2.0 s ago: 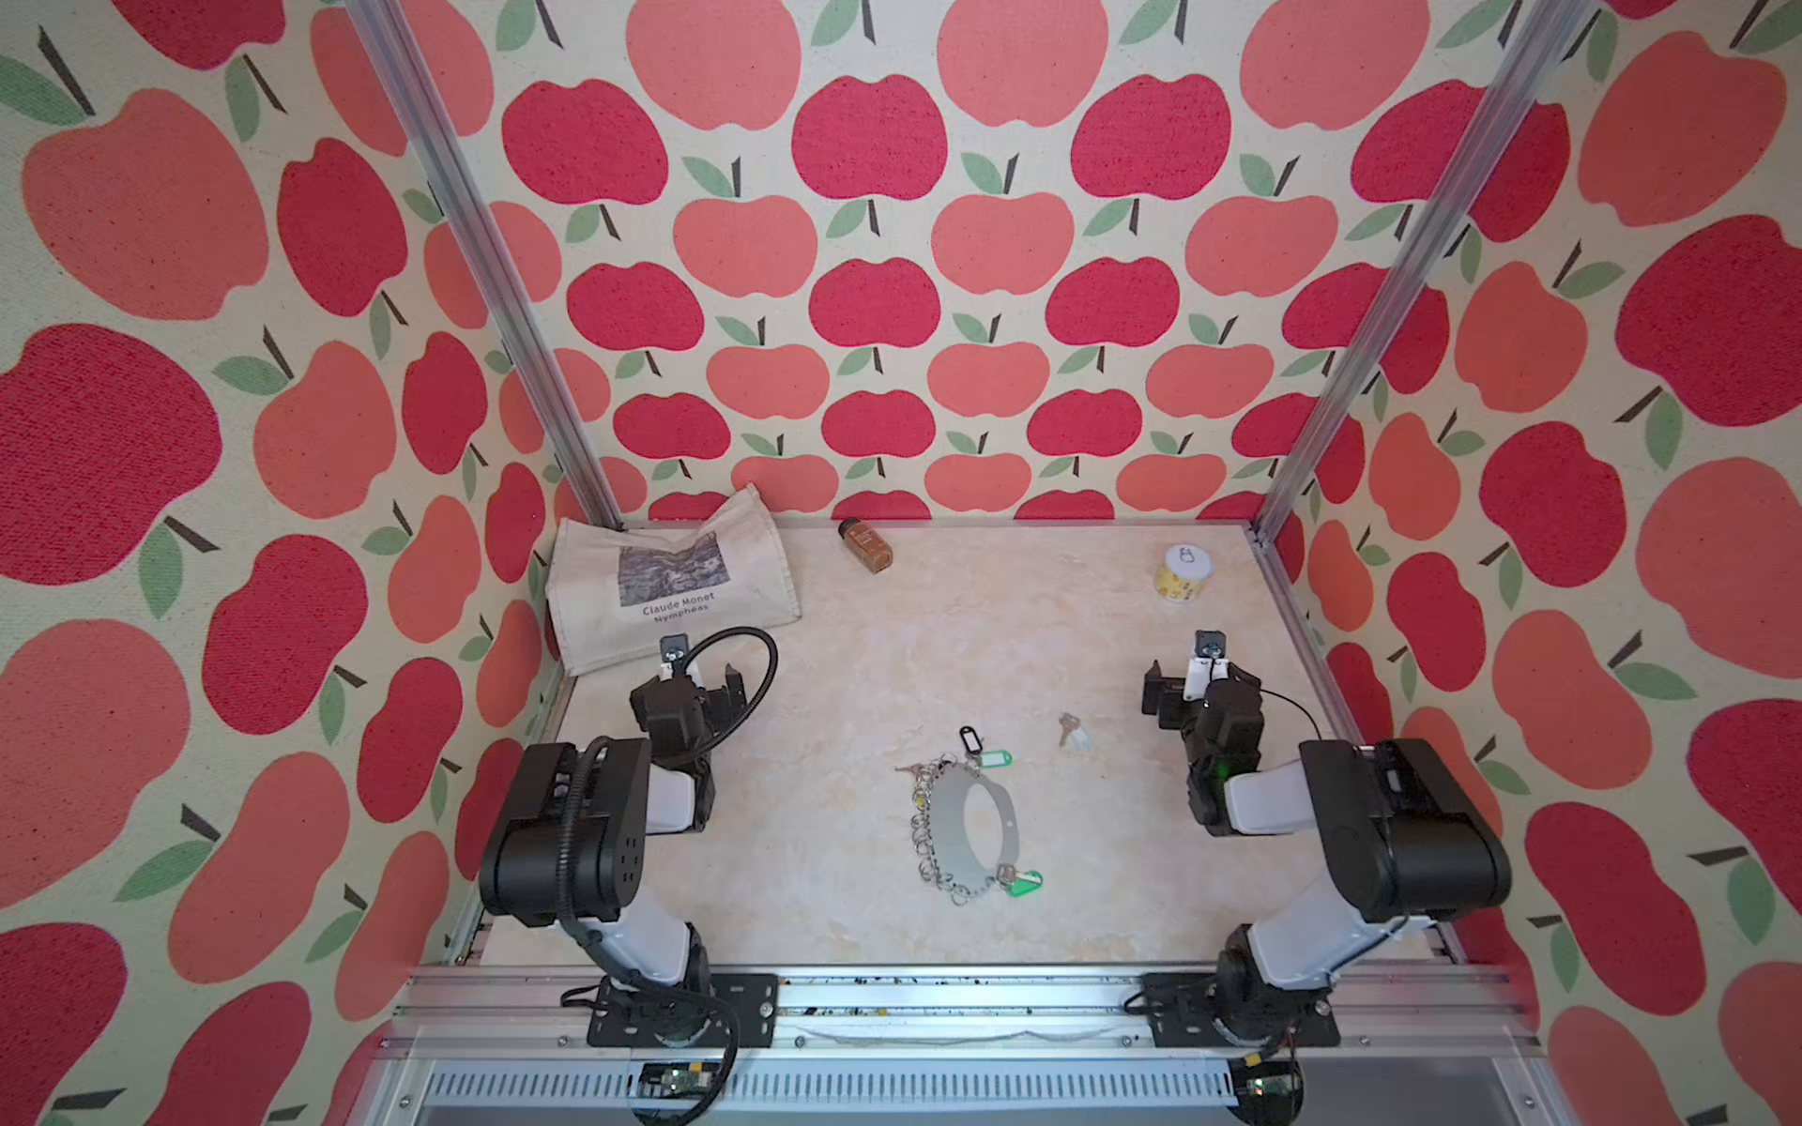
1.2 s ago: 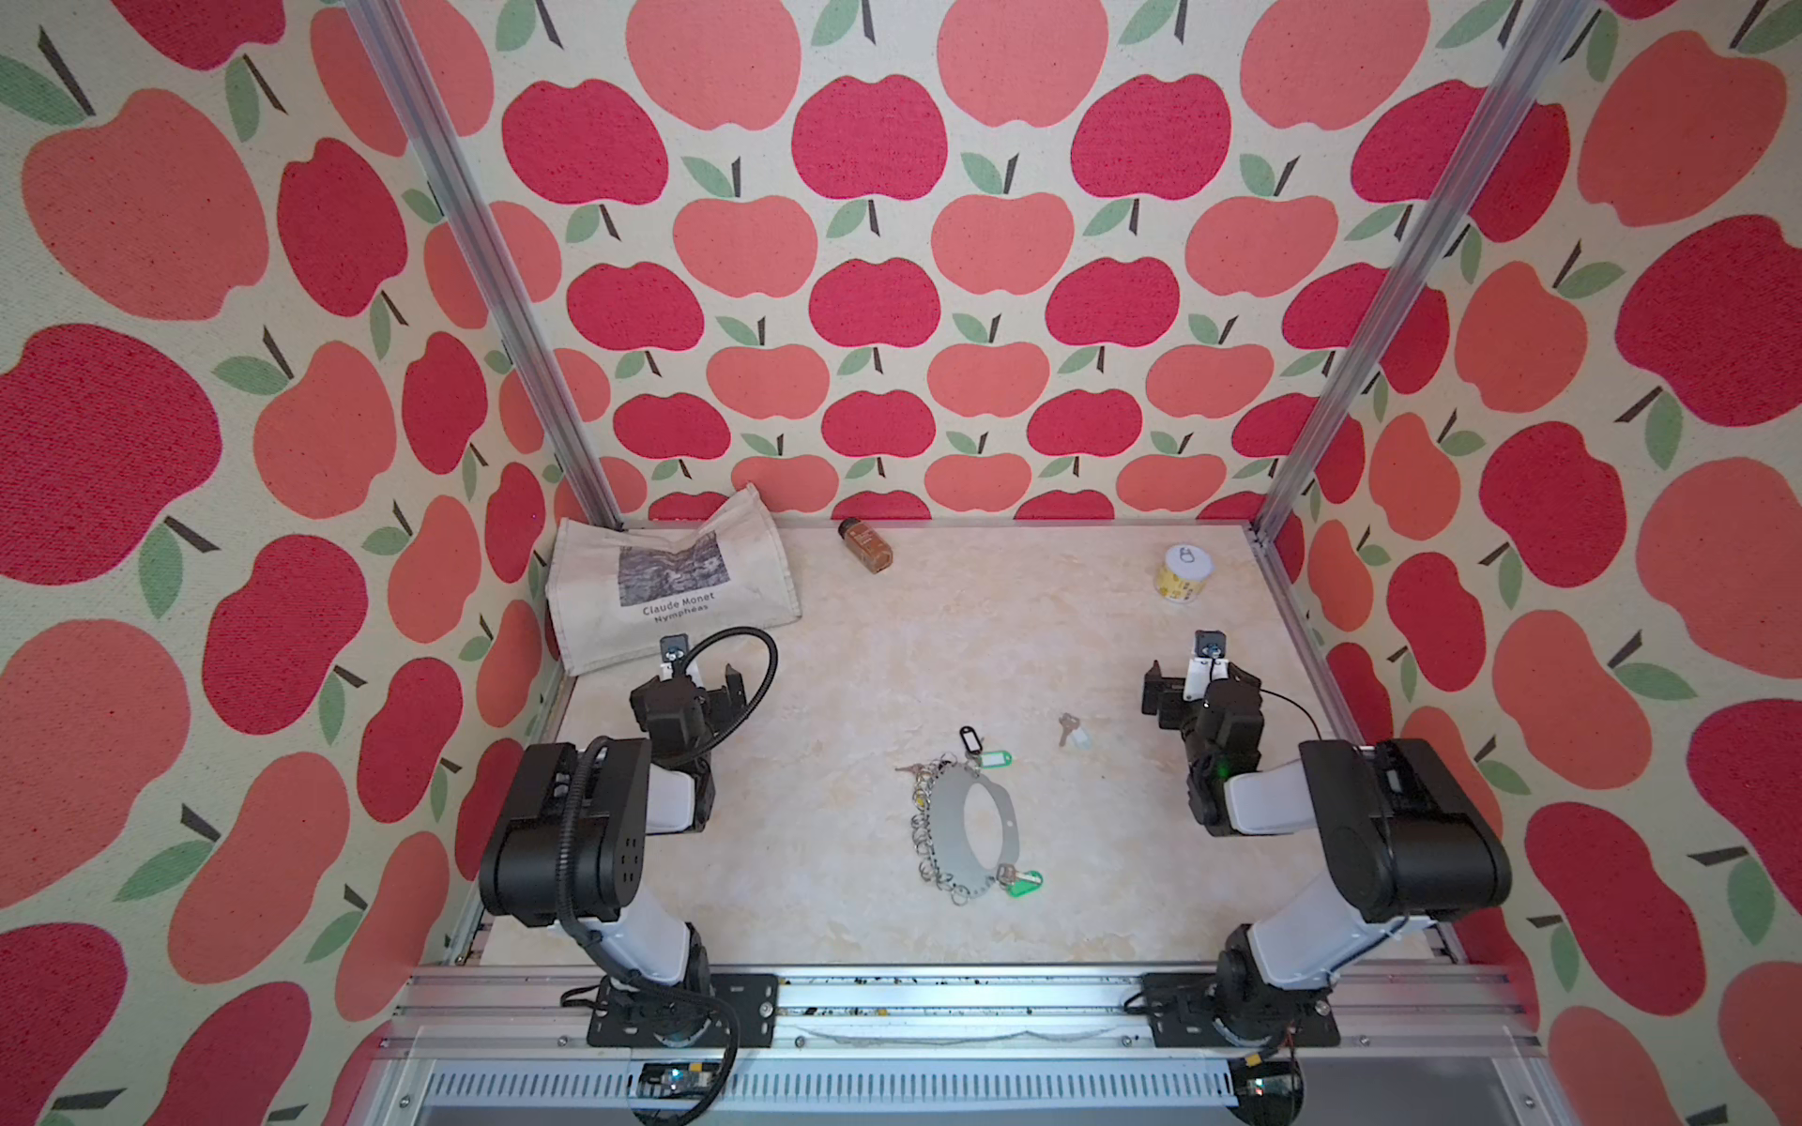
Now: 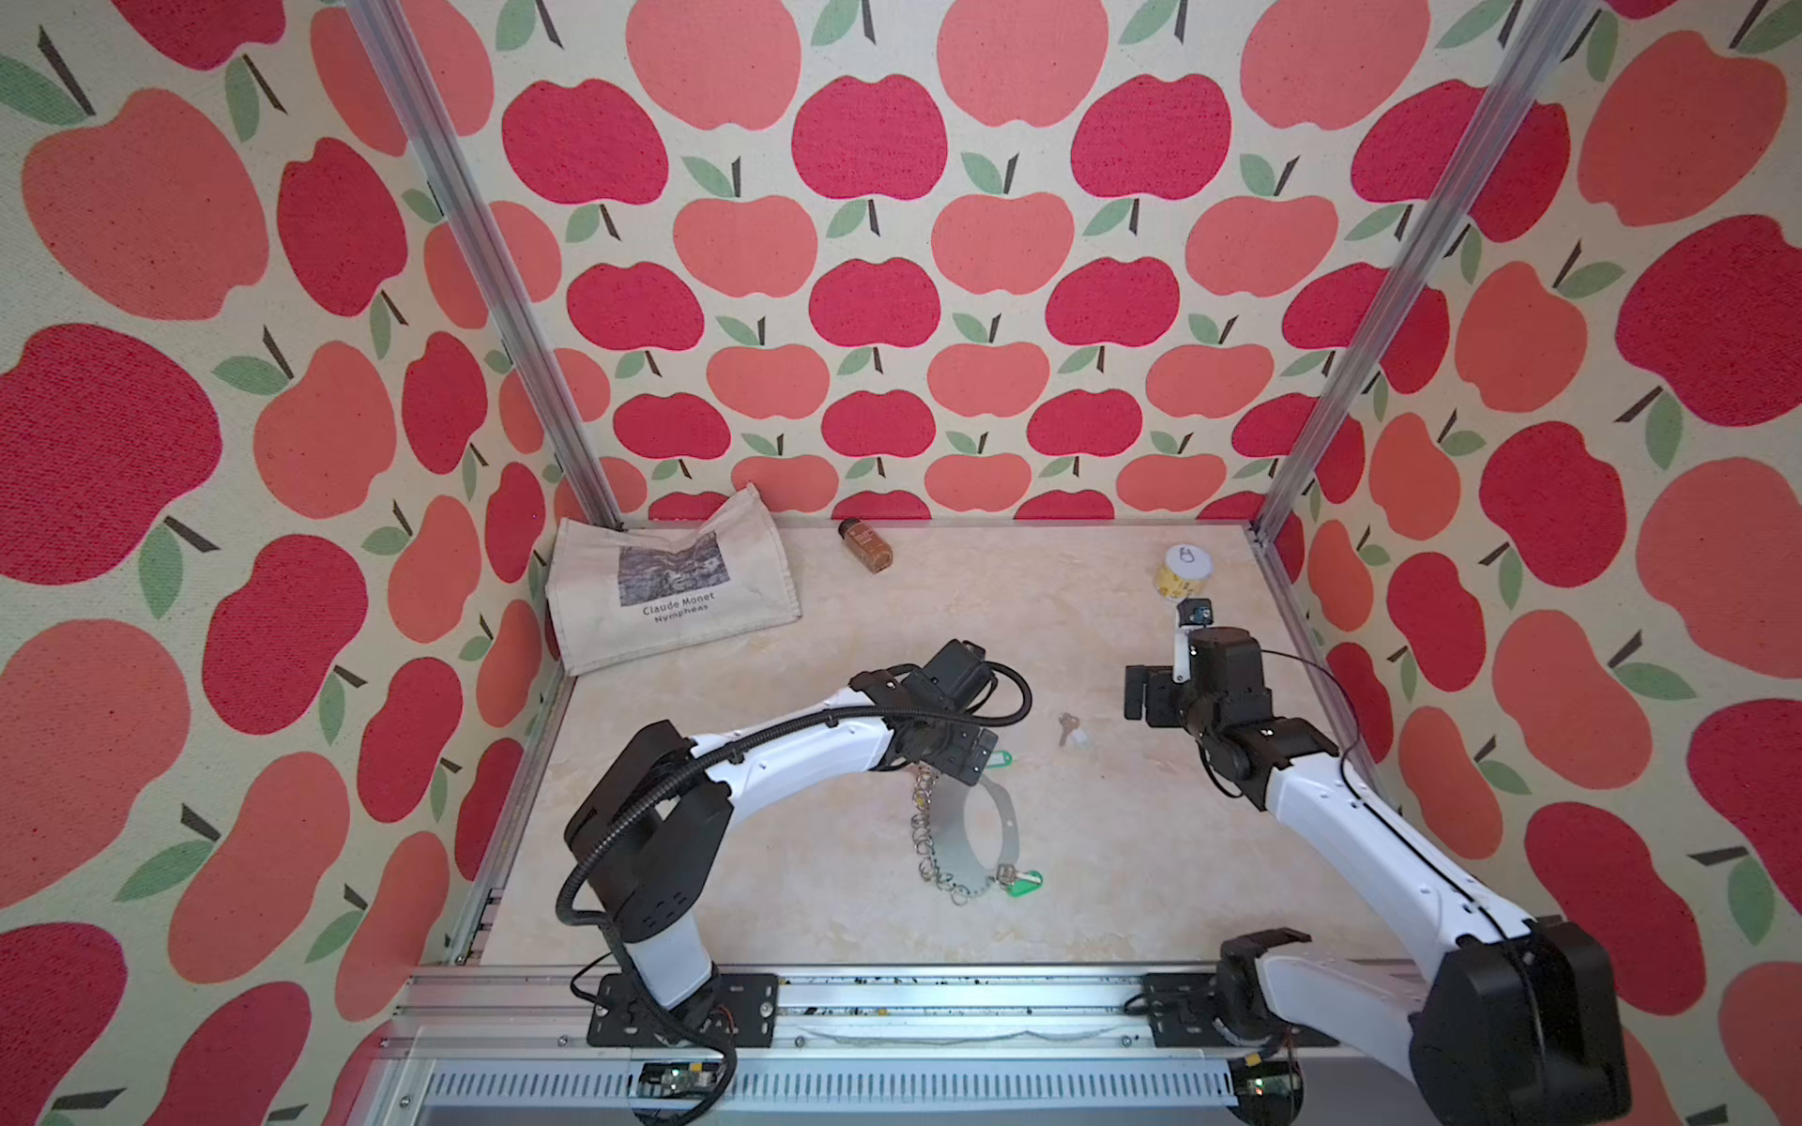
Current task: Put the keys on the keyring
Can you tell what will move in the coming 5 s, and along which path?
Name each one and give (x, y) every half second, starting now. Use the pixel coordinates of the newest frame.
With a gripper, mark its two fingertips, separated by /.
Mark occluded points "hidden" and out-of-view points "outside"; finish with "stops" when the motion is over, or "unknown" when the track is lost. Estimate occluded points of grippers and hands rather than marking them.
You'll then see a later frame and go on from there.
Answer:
large metal keyring plate with small rings and tagged keys: (966, 828) (966, 828) (966, 821) (900, 792) (880, 797) (874, 811) (870, 825) (909, 832) (917, 829) (918, 822) (908, 795)
robot's left gripper: (914, 718)/(975, 752) (919, 756)/(974, 799) (920, 737)/(973, 779) (804, 742)/(869, 756) (788, 763)/(856, 773) (792, 757)/(857, 771) (810, 826)/(878, 825) (872, 826)/(936, 821) (880, 766)/(923, 793) (903, 768)/(929, 793) (890, 753)/(909, 765)
robot's right gripper: (1131, 675)/(1204, 676) (1121, 702)/(1191, 706) (1125, 698)/(1196, 703) (1109, 701)/(1178, 703) (1026, 711)/(1088, 698) (973, 773)/(1026, 740) (958, 804)/(1007, 761) (981, 822)/(1032, 780) (1016, 819)/(1073, 792) stops

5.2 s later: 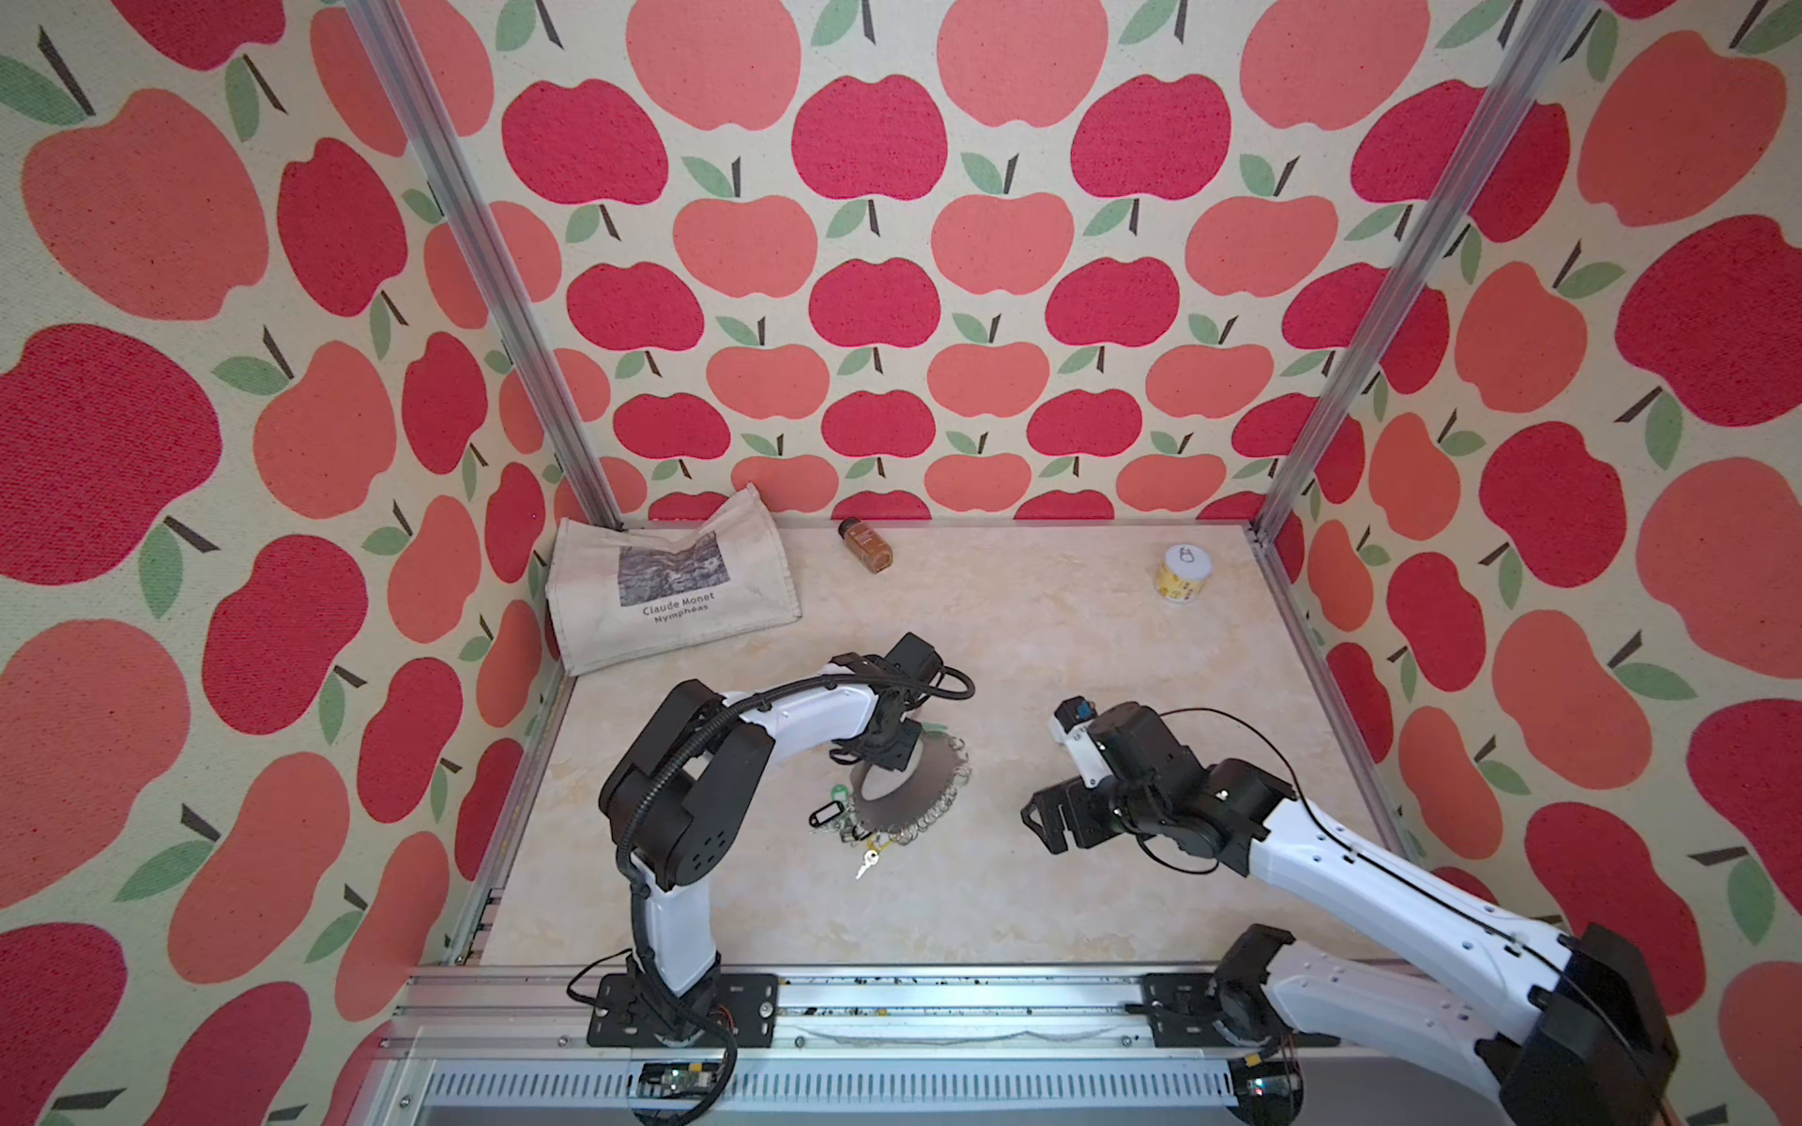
robot's left gripper: (870, 749)/(887, 756) (819, 784)/(846, 785) (855, 800)/(892, 807) (876, 819)/(903, 826) (843, 816)/(862, 820) (870, 810)/(891, 814) (883, 820)/(900, 825) (878, 821)/(893, 825) stops
robot's right gripper: (1026, 816)/(1085, 793) (1008, 808)/(1065, 784) stops

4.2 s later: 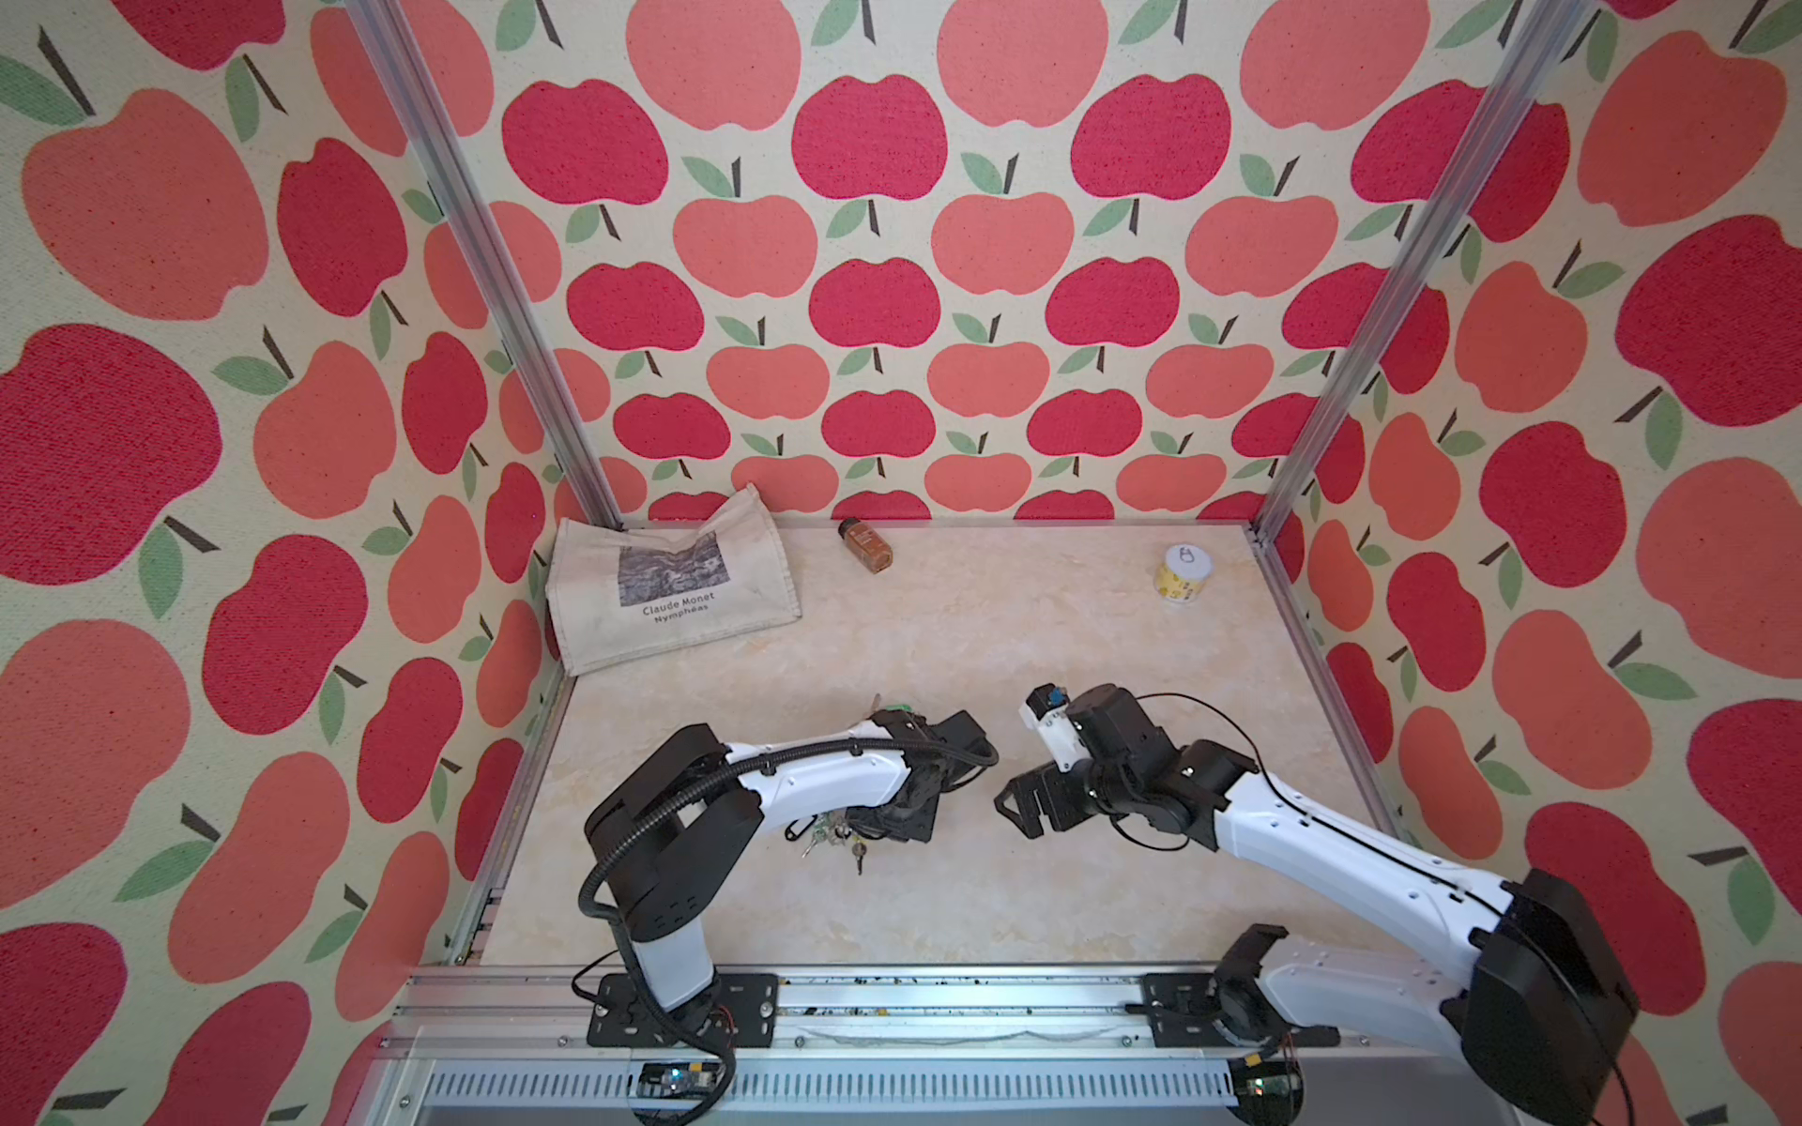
large metal keyring plate with small rings and tagged keys: (876, 777) (880, 773) (884, 769) (889, 757) (902, 719) (921, 697) (935, 690) stops
robot's left gripper: (880, 821)/(889, 824) (876, 823)/(887, 826) (878, 820)/(880, 821) (892, 787)/(893, 787) (904, 719)/(905, 719) (921, 658)/(922, 657) (937, 646)/(938, 645) stops
robot's right gripper: (999, 804)/(1053, 780) (1003, 806)/(1058, 782) (1004, 806)/(1058, 781) (1002, 803)/(1056, 778) (1000, 774)/(1054, 744) (990, 704)/(1023, 670) (960, 687)/(982, 656) (963, 661)/(976, 643) (953, 666)/(964, 649) (949, 658)/(961, 641) (947, 652)/(959, 636)

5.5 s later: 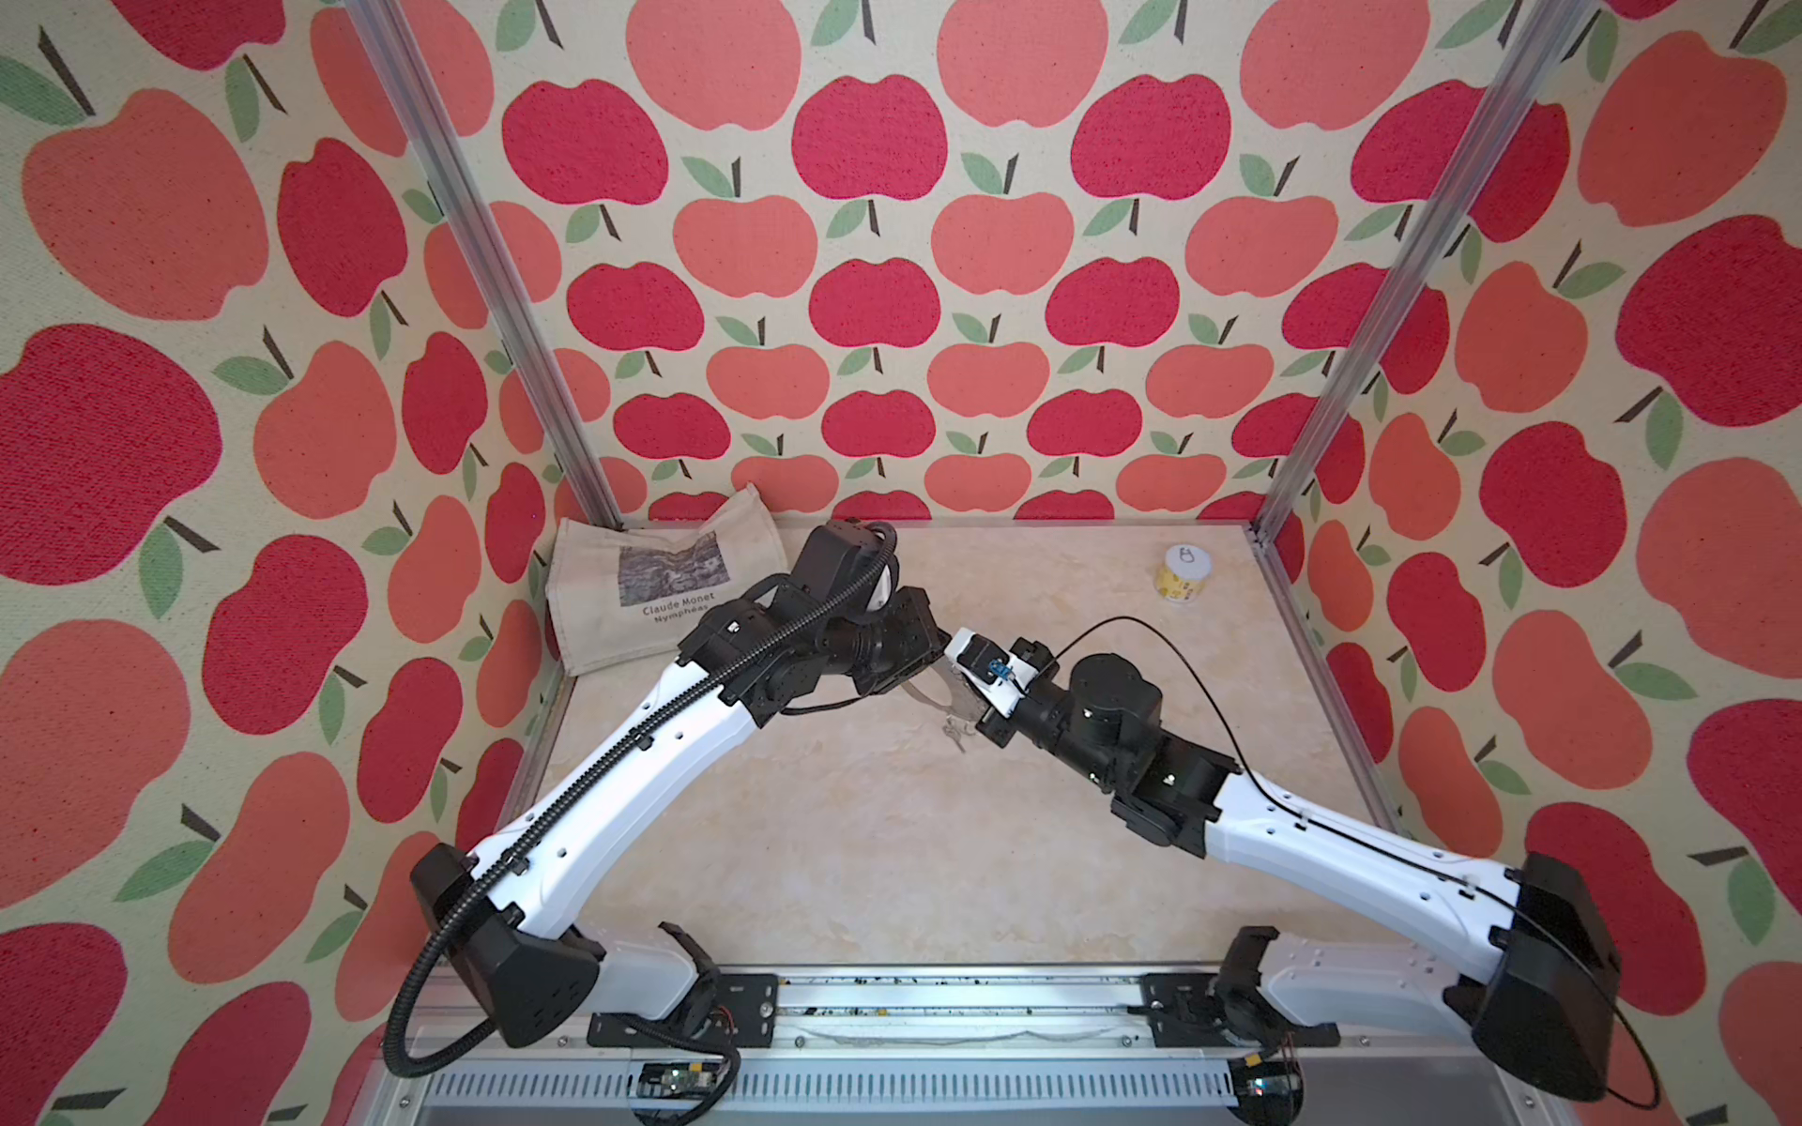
large metal keyring plate with small rings and tagged keys: (938, 684) (940, 699) (942, 715) (936, 717) (944, 712) (950, 706) (953, 716) (958, 730) stops
robot's left gripper: (950, 644)/(951, 643) (913, 640)/(939, 624) (896, 624)/(936, 621) (926, 624)/(960, 640) (972, 640)/(990, 654) (952, 637)/(977, 655) (962, 637)/(981, 677) (979, 665)/(987, 690) (980, 664)/(986, 685) (978, 659)/(985, 680) (981, 678)/(985, 694)
robot's right gripper: (948, 650)/(951, 646) (954, 662)/(955, 661) (966, 685)/(967, 684) (980, 651)/(981, 650) (984, 642)/(984, 640) (988, 646)/(989, 644) (988, 669)/(988, 667) (987, 679)/(987, 678) stops

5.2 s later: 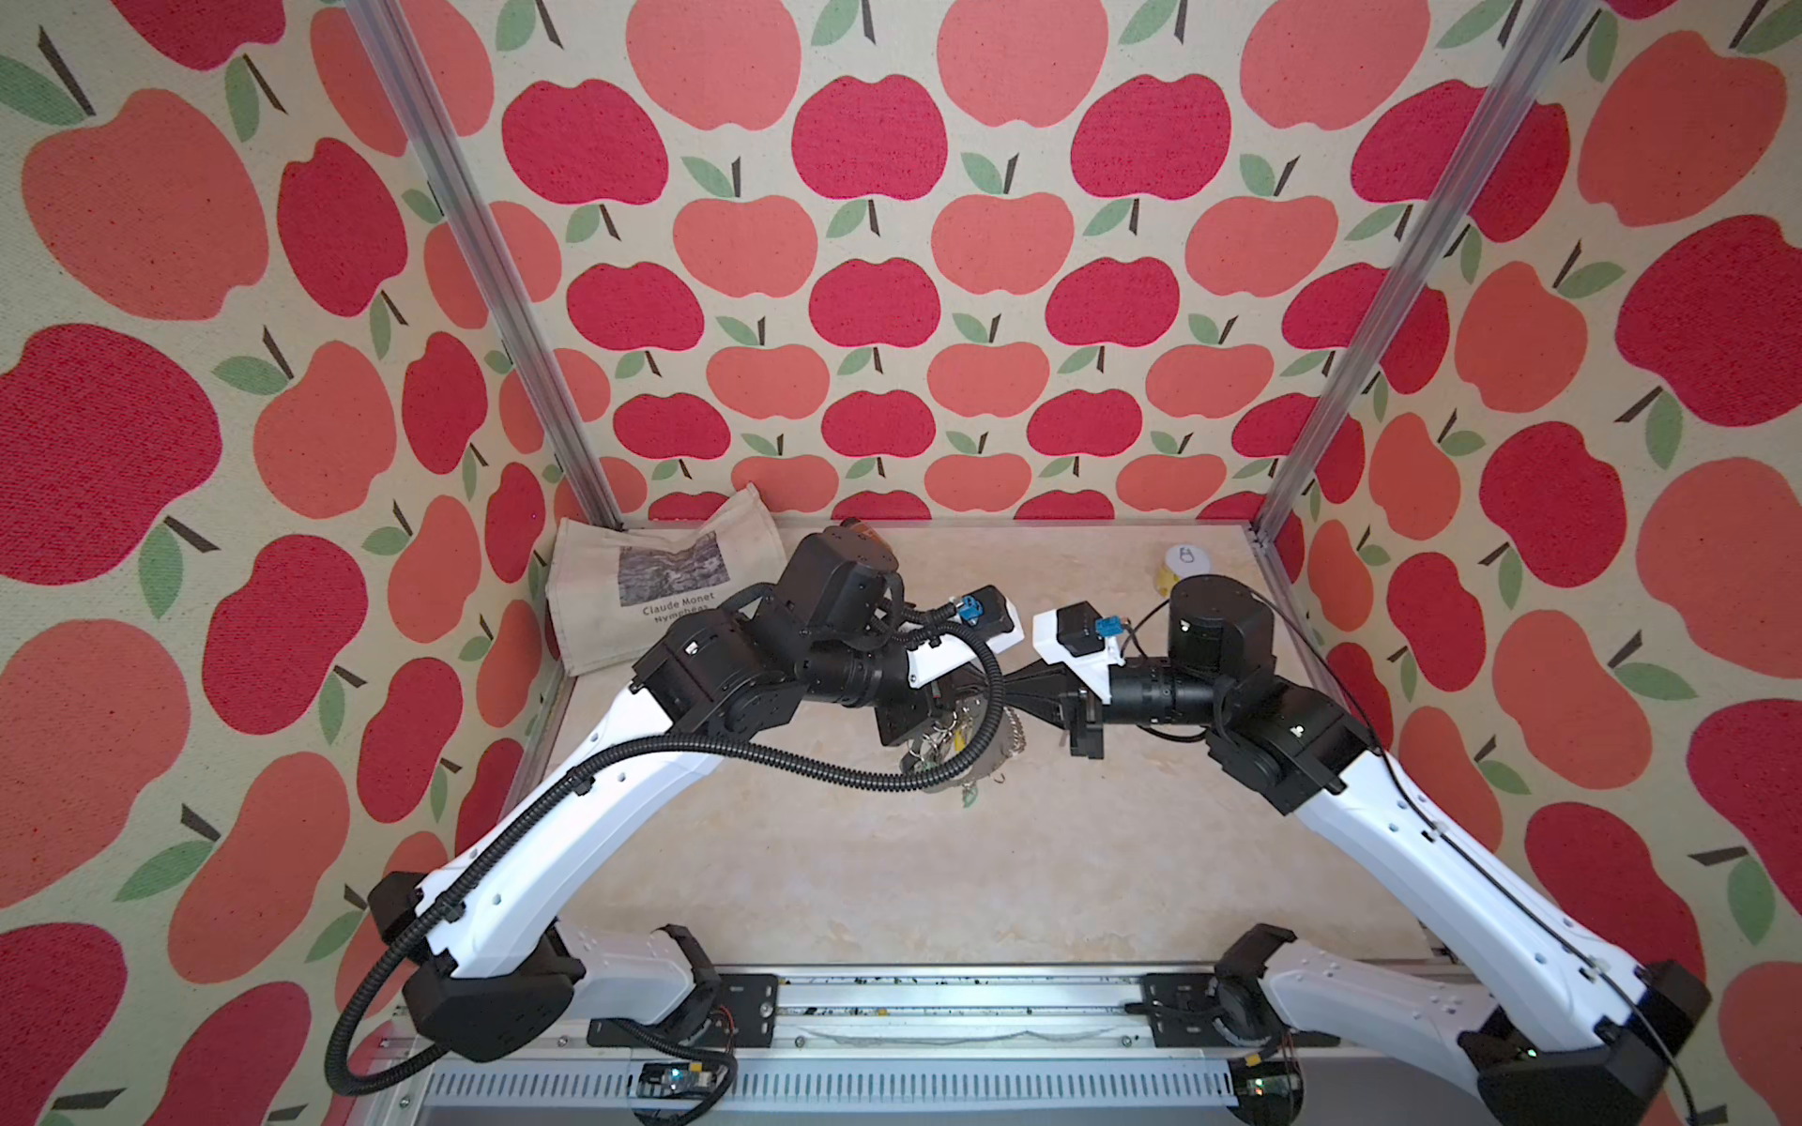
large metal keyring plate with small rings and tagged keys: (963, 732) (974, 732) (988, 725) (991, 732) (978, 740) (983, 740) (1002, 726) (1015, 725) (1015, 723) (1011, 729) (997, 739)
robot's left gripper: (983, 682)/(985, 690) (980, 678)/(980, 680) (981, 669)/(982, 670) (987, 685)/(987, 687) (992, 688)/(992, 689) (996, 683)/(996, 684) (988, 642)/(1001, 674) (998, 641)/(1008, 665) (1006, 650)/(1014, 671) (1015, 654)/(1017, 662) (1021, 666)/(1022, 668)
robot's right gripper: (986, 691)/(986, 690) (994, 704)/(1007, 641) (1008, 677)/(1017, 645) (1007, 688)/(1010, 665) (1001, 691)/(1003, 676) (999, 688)/(1000, 686) (1013, 678)/(1013, 677) (1022, 655)/(1022, 654) (1028, 658)/(1028, 657) (1027, 663)/(1027, 662) (1027, 686)/(1031, 642)

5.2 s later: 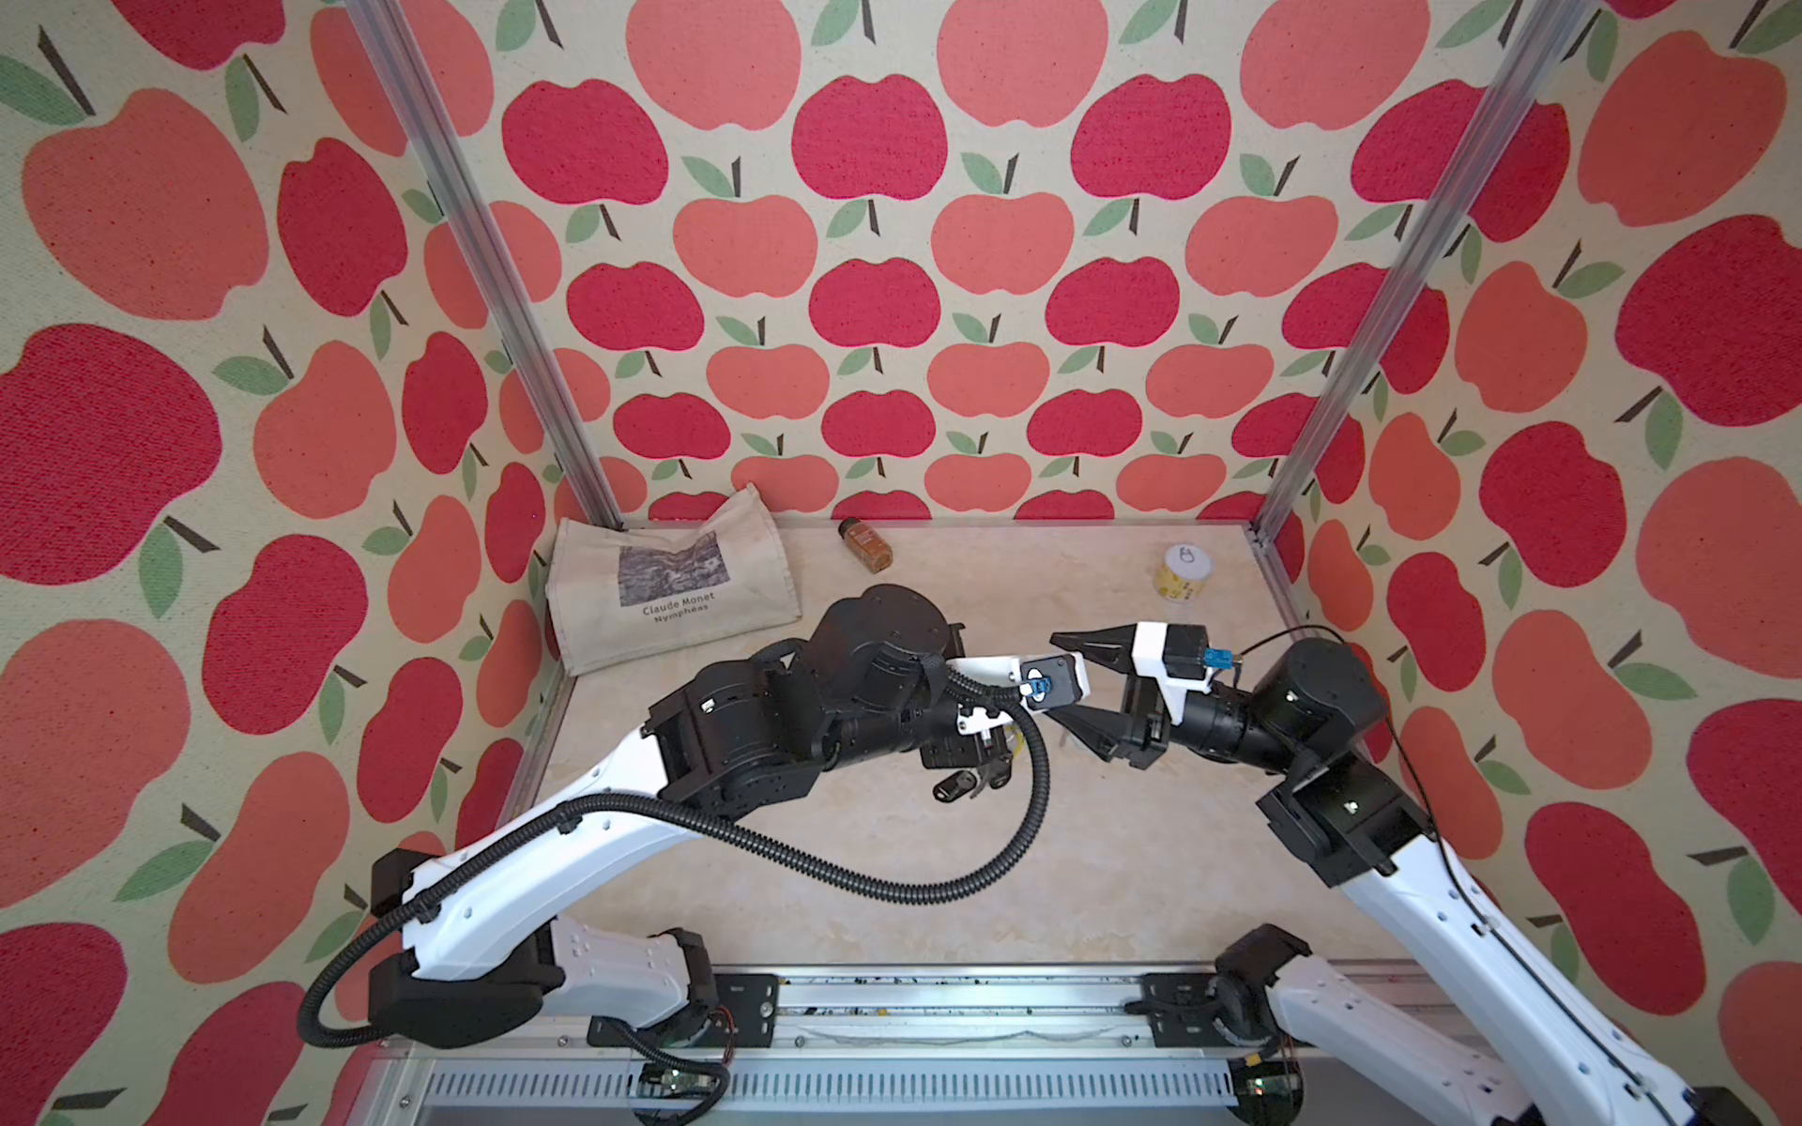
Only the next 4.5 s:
large metal keyring plate with small rings and tagged keys: (991, 743) (1000, 740) (1002, 732) (1007, 735) (1004, 733) (1007, 732) (1017, 733) (1028, 734) (1050, 738) (1043, 740)
robot's left gripper: (1027, 677)/(1028, 679) (1018, 669)/(1018, 670) (1025, 674)/(1025, 676) (1028, 676)/(1028, 678) (1028, 680)/(1028, 681) (1035, 682)/(1035, 683) (1038, 674)/(1038, 677) (1019, 628)/(1026, 656) (1044, 659)/(1048, 683) (1050, 657)/(1053, 672)
robot's right gripper: (1037, 700)/(1052, 641) (1044, 707)/(1054, 669) (1039, 694)/(1049, 661) (1033, 686)/(1038, 665) (1037, 695)/(1045, 667) (1040, 688)/(1044, 671) (1043, 680)/(1044, 678) (1055, 677)/(1055, 676) stops

